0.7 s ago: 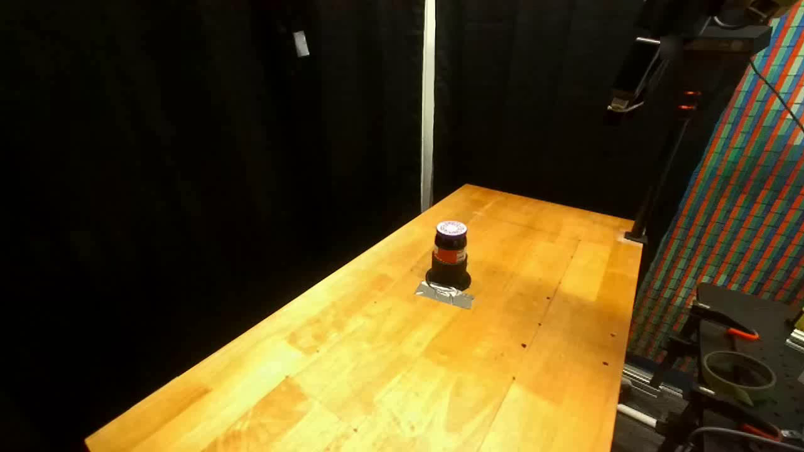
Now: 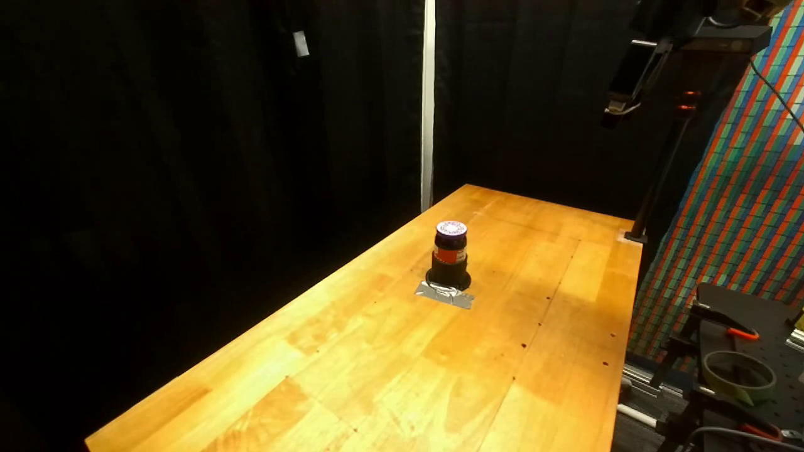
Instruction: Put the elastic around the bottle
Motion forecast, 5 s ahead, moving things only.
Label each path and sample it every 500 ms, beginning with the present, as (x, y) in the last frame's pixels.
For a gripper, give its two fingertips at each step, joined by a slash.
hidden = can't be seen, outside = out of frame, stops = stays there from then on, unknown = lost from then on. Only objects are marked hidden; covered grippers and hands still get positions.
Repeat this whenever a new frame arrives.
thin tan rubber band: (622, 109) (560, 147) (498, 185) (446, 217) (445, 226) (443, 233) (449, 234) (457, 233) (462, 238) stops
gripper: (620, 118)/(606, 127) (561, 167)/(545, 182) (488, 200)/(465, 219) (459, 211)/(434, 227) (456, 220)/(432, 236) (453, 228)/(430, 244) (454, 232)/(431, 246) (467, 231)/(444, 247) (482, 239)/(462, 256) (482, 245)/(468, 256) (485, 244)/(483, 246)

